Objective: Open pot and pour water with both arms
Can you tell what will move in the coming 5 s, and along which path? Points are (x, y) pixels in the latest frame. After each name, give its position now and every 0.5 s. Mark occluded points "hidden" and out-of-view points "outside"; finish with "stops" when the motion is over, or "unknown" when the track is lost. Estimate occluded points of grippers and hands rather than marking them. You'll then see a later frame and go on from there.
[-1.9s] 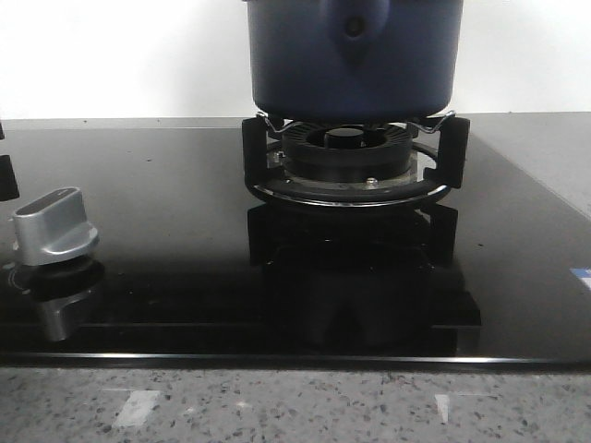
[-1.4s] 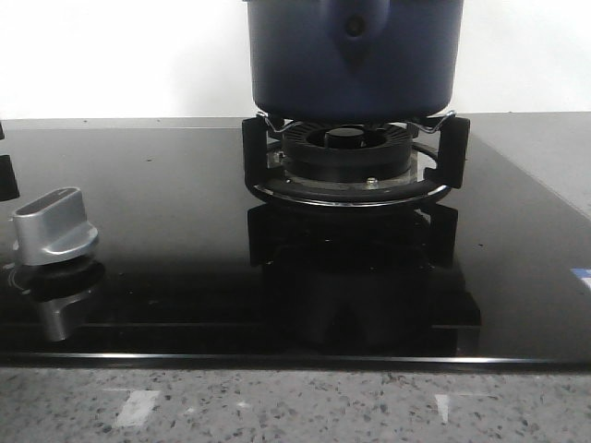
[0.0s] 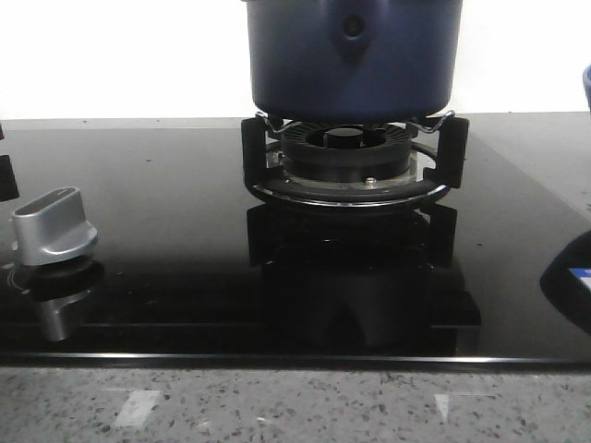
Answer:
light blue bowl: (587, 85) (587, 121) (586, 131) stops

